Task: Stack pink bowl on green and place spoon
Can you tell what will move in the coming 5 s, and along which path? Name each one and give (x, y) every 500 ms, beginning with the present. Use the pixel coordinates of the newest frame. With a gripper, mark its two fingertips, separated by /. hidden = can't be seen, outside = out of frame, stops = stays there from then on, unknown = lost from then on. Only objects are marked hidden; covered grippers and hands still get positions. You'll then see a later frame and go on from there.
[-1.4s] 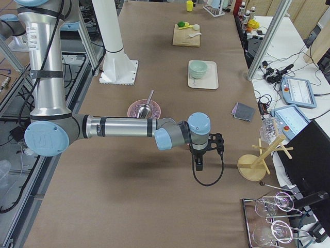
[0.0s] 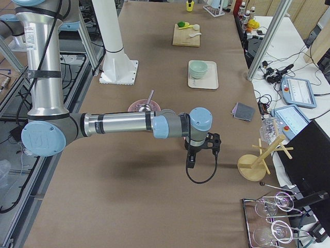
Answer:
small pink bowl: (196, 140) (196, 140) (196, 140) (196, 140) (196, 140) (196, 140) (196, 140) (196, 140) (199, 129) (204, 92) (204, 68)
left gripper (near arm): (191, 168)/(191, 165) (189, 167)/(190, 164) (188, 167)/(188, 163) (187, 165)/(188, 161) (188, 162)/(189, 158) (189, 159)/(190, 155) (192, 156)/(192, 152) (194, 153)/(195, 149) (198, 141)/(198, 138) (201, 102)/(202, 100) (199, 76)/(200, 74)
right gripper (far arm): (190, 7)/(190, 5) (190, 7)/(190, 5) (191, 7)/(191, 5) (190, 7)/(190, 5) (189, 8)/(189, 6) (188, 9)/(189, 6) (188, 9)/(188, 7) (187, 10)/(187, 8) (188, 11)/(188, 9) (191, 16)/(190, 13) (195, 21)/(191, 18)

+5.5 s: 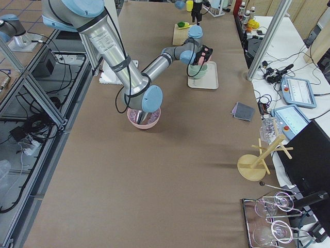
small pink bowl: (202, 58) (202, 60) (201, 61) (200, 63) stops
white spoon: hidden hidden hidden hidden hidden hidden (198, 54) (197, 57) (197, 61) stops
left gripper (near arm): (195, 65)/(196, 64) (195, 66)/(196, 65) (195, 68)/(197, 66) (196, 69)/(198, 67) (197, 71)/(199, 69) (199, 86)/(201, 83) (200, 102)/(202, 99) (201, 106)/(203, 102) (201, 108)/(203, 105) (200, 124)/(202, 121) (199, 158)/(199, 155)
right gripper (far arm): (199, 25)/(193, 22) (199, 28)/(194, 26) (199, 31)/(195, 29) (200, 34)/(197, 32) (200, 37)/(198, 35) (200, 45)/(198, 43) (200, 54)/(198, 52) (203, 53)/(199, 51) (206, 50)/(199, 48) (203, 41)/(197, 39) (192, 22)/(190, 19)

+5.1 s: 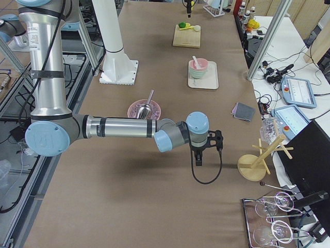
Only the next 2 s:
left gripper (near arm): (199, 166)/(199, 163) (199, 177)/(199, 174) (199, 188)/(199, 184) (199, 182)/(199, 179) (200, 179)/(200, 176)

